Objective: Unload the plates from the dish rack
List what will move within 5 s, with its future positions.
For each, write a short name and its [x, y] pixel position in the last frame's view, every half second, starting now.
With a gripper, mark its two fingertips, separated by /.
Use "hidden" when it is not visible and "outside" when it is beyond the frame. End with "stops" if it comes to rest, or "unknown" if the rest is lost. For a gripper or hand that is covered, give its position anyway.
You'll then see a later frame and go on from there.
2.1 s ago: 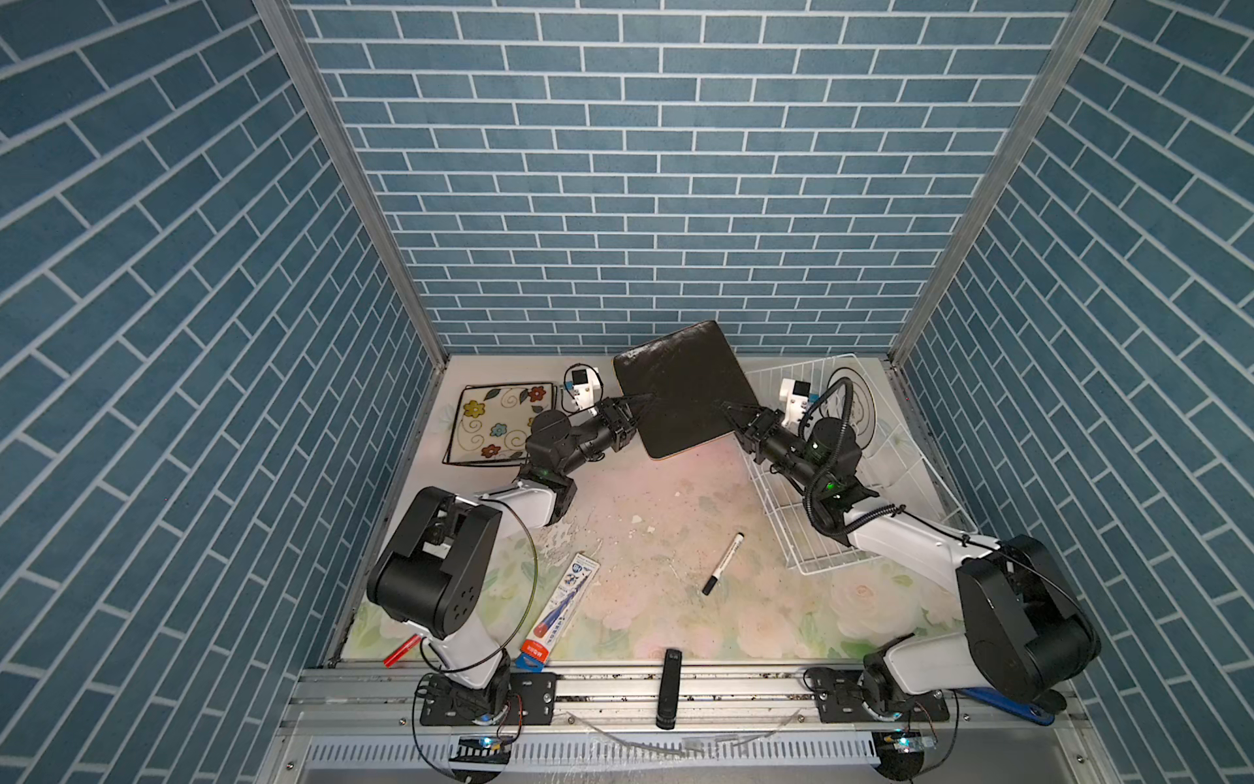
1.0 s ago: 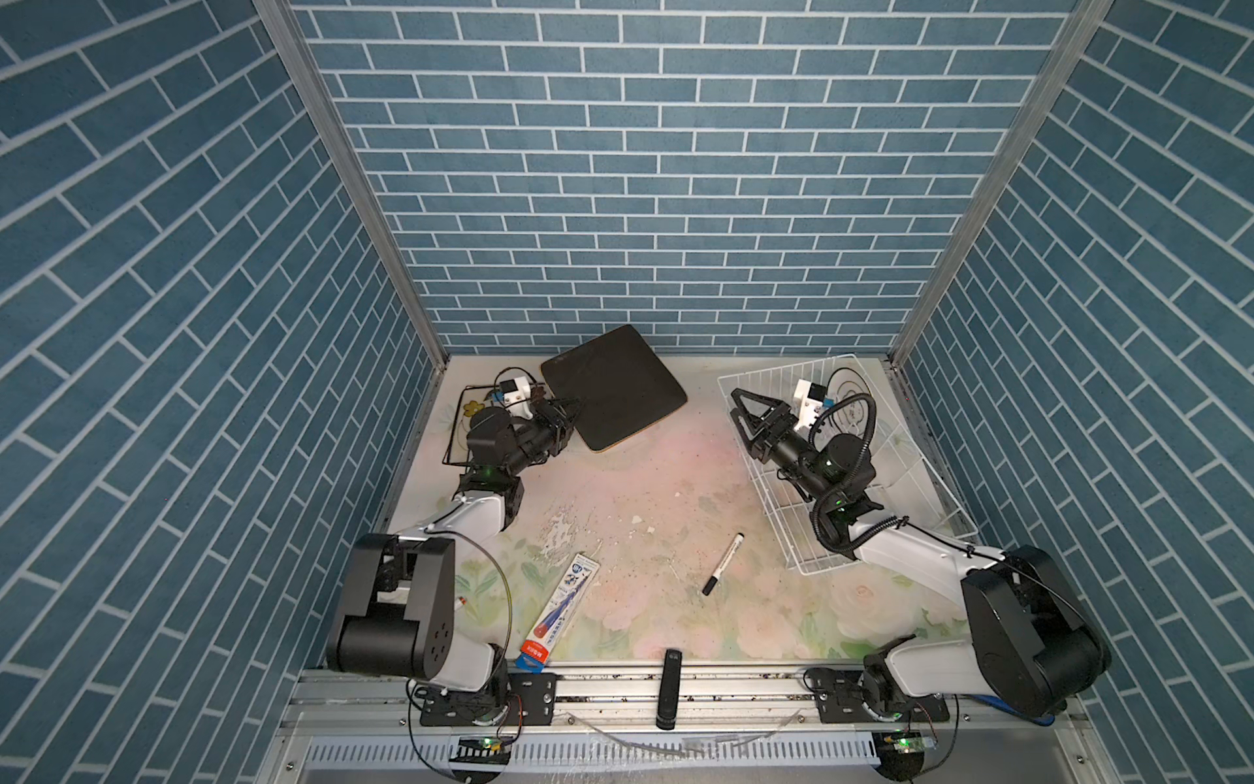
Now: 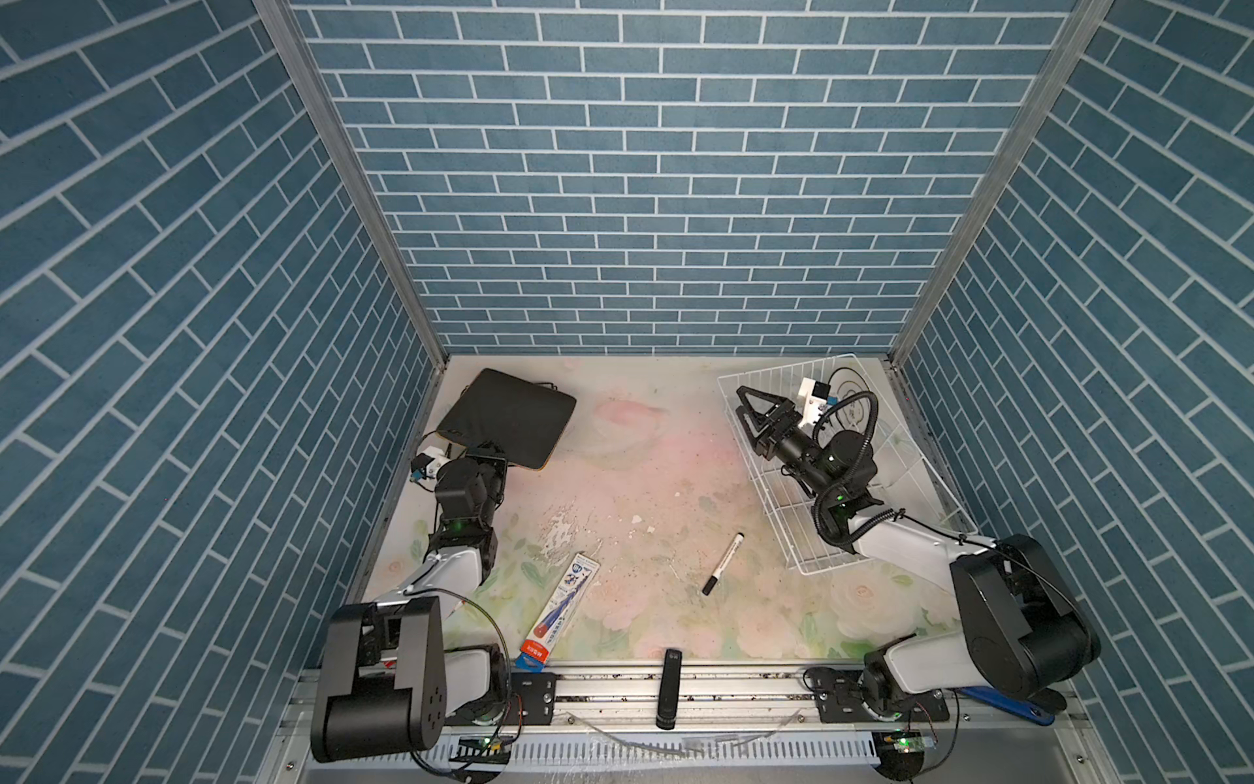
black square plate: [507, 417] [480, 425] [480, 418] [482, 407] [485, 406] stops
robot's left gripper: [495, 441]/[496, 436] [472, 451]/[472, 446] [473, 440]/[473, 435] [478, 431]/[477, 426] [482, 430]/[481, 426] [483, 429]/[482, 424] [485, 428]/[484, 424] [488, 430]/[487, 425] [489, 430]/[488, 425] [488, 422]/[486, 413] [487, 427]/[482, 408]
robot's right gripper: [741, 389]/[738, 408] [733, 376]/[731, 394] [724, 373]/[723, 393] [718, 368]/[716, 391] [712, 367]/[712, 396] stops

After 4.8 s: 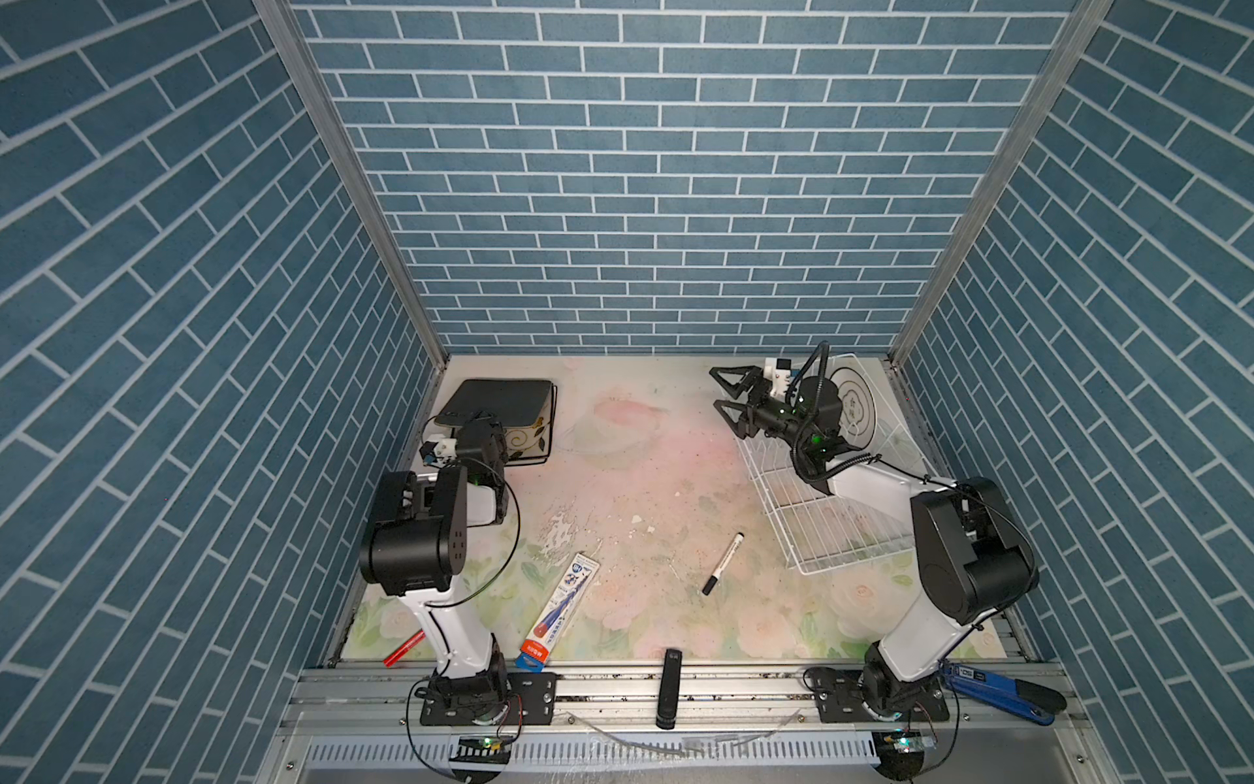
robot's left gripper: [487, 422]/[483, 408] [488, 435]/[482, 409] [489, 447]/[484, 414] [487, 454]/[484, 415] [495, 455]/[493, 412] [493, 459]/[494, 415] [490, 460]/[492, 415] [489, 474]/[494, 429] [533, 458]/[556, 424] [596, 431]/[630, 422] [626, 442]/[658, 440]
robot's right gripper: [712, 371]/[715, 402] [714, 372]/[716, 403] [716, 374]/[718, 405] [716, 376]/[719, 407] [719, 376]/[722, 407] [719, 376]/[722, 406] [722, 378]/[724, 409] [723, 390]/[730, 419] [755, 396]/[787, 409] [816, 442]/[869, 435] [850, 439]/[893, 433]

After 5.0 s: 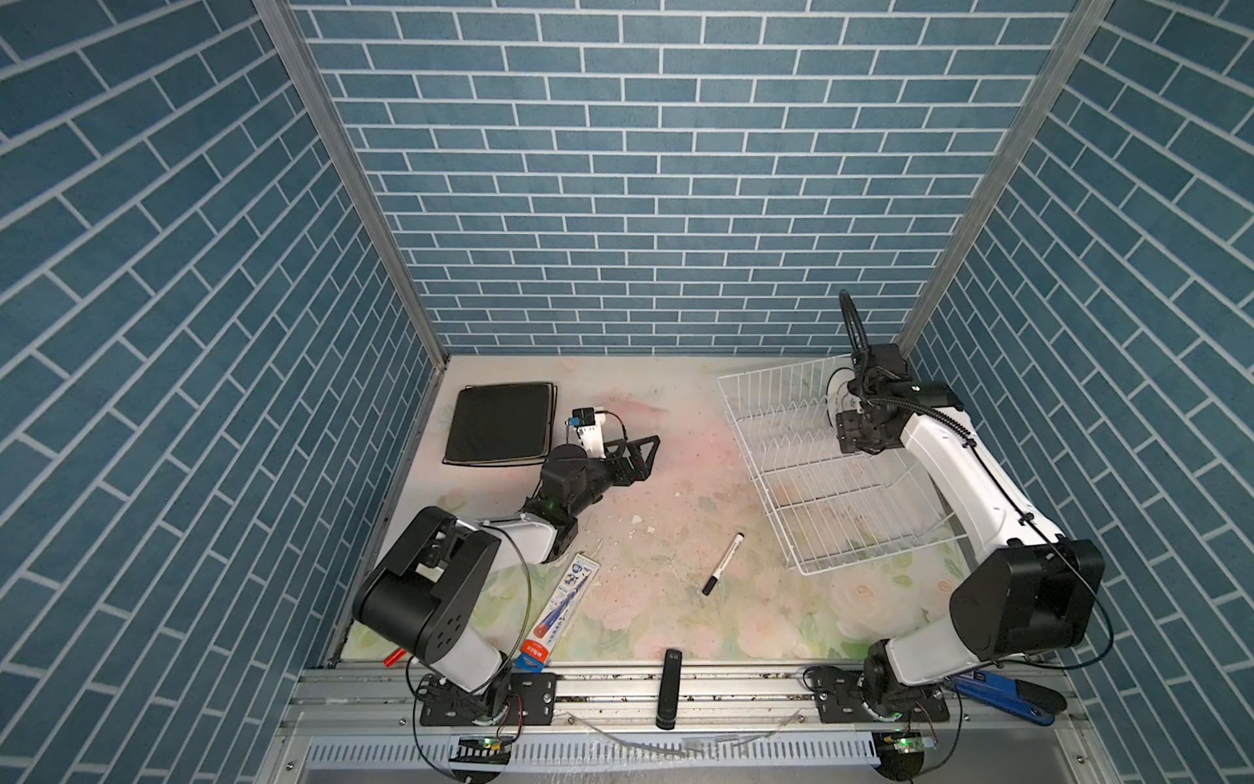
white round plate with dark rim: [848, 408] [848, 408] [848, 408] [848, 408] [848, 406] [847, 402] [847, 397] [851, 381] [862, 364] [829, 388] [770, 412]
robot's left gripper: [626, 442]/[658, 440] [639, 442]/[670, 439] [653, 437]/[686, 438] [659, 434]/[694, 435] [663, 438]/[698, 439] [663, 438]/[698, 439] [661, 431]/[696, 434] [647, 447]/[683, 451] [634, 458]/[674, 458] [645, 462]/[681, 458] [669, 459]/[694, 448]
robot's right gripper: [850, 439]/[893, 433] [865, 431]/[895, 429] [866, 421]/[882, 420] [872, 415]/[883, 415] [866, 411]/[875, 411] [866, 409]/[871, 408] [863, 403]/[867, 402] [866, 380]/[870, 379] [883, 361]/[887, 359] [851, 405]/[855, 406] [791, 433]/[793, 435]

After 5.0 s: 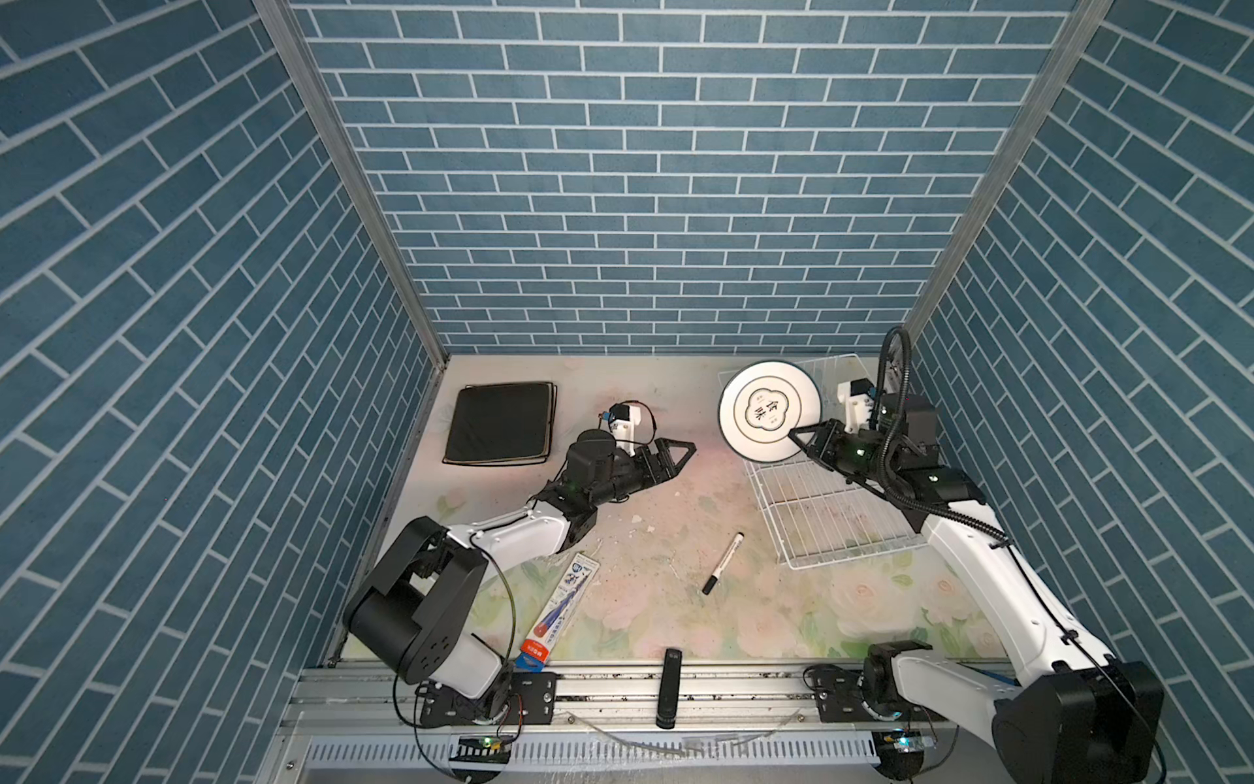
white round plate with dark rim: [770, 412] [745, 429] [736, 434] [734, 436] [724, 436] [690, 429] [656, 427] [629, 425] [627, 432] [625, 440] [630, 449]
robot's left gripper: [669, 459]/[694, 448] [680, 452]/[694, 444] [690, 447]/[695, 443] [693, 444]/[696, 442] [689, 441]/[690, 440] [655, 440]/[657, 439] [626, 442]/[627, 441] [602, 446]/[604, 444] [596, 458]/[597, 456] [602, 461]/[603, 459] [606, 466]/[607, 464]
robot's right gripper: [791, 433]/[793, 435] [767, 450]/[769, 451] [757, 455]/[759, 457] [755, 456]/[756, 458] [752, 456]/[757, 461] [753, 453]/[761, 463] [757, 450]/[767, 461] [766, 456]/[778, 467] [771, 460]/[785, 472] stops

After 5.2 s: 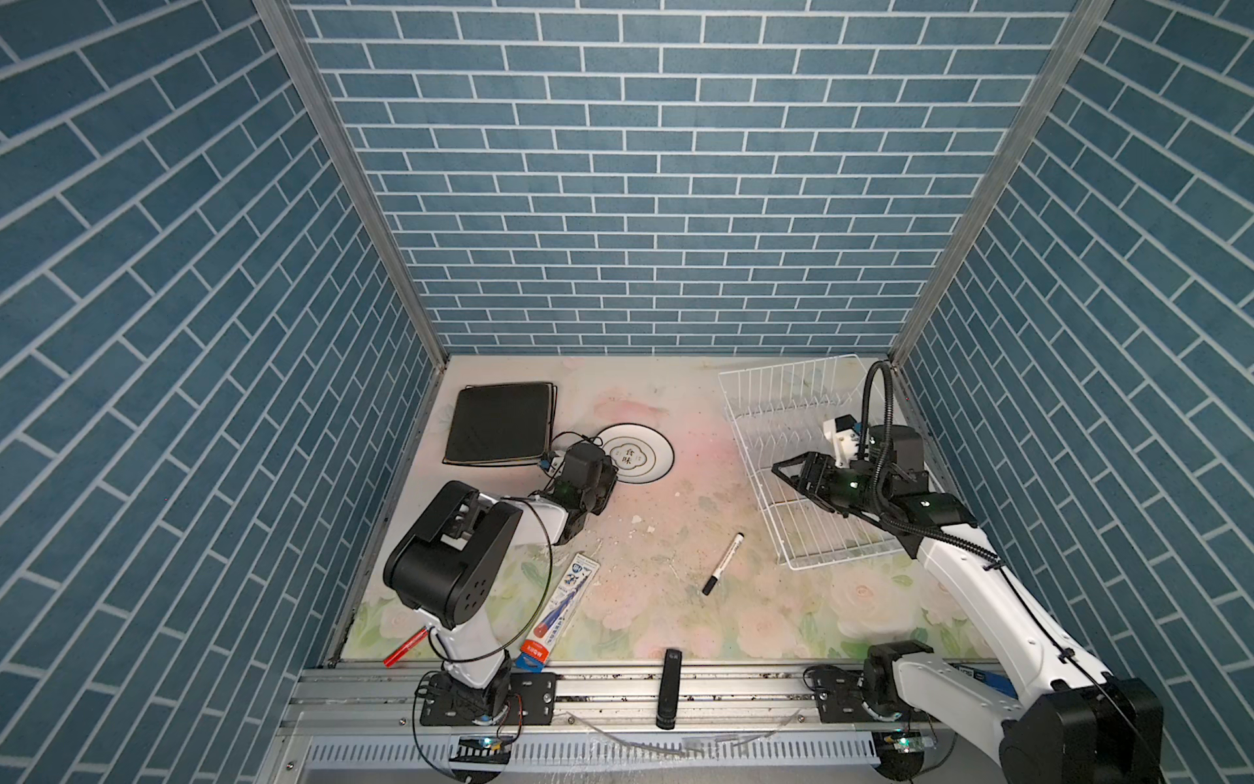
robot's left gripper: [610, 471]/[611, 468] [609, 459]/[610, 457] [611, 453]/[612, 451] [610, 452]/[612, 447] [608, 457]/[616, 423] [599, 465]/[610, 427] [581, 470]/[601, 433] [553, 434]/[596, 421] [508, 445]/[563, 447] [465, 468]/[522, 459] [462, 479]/[514, 468]
robot's right gripper: [774, 468]/[790, 480] [776, 471]/[793, 482] [776, 470]/[793, 482] [777, 469]/[794, 480] [778, 469]/[795, 481] [784, 467]/[803, 478] [798, 455]/[834, 473] [829, 458]/[878, 472] [843, 460]/[897, 468] [837, 455]/[889, 461] [831, 455]/[882, 459]

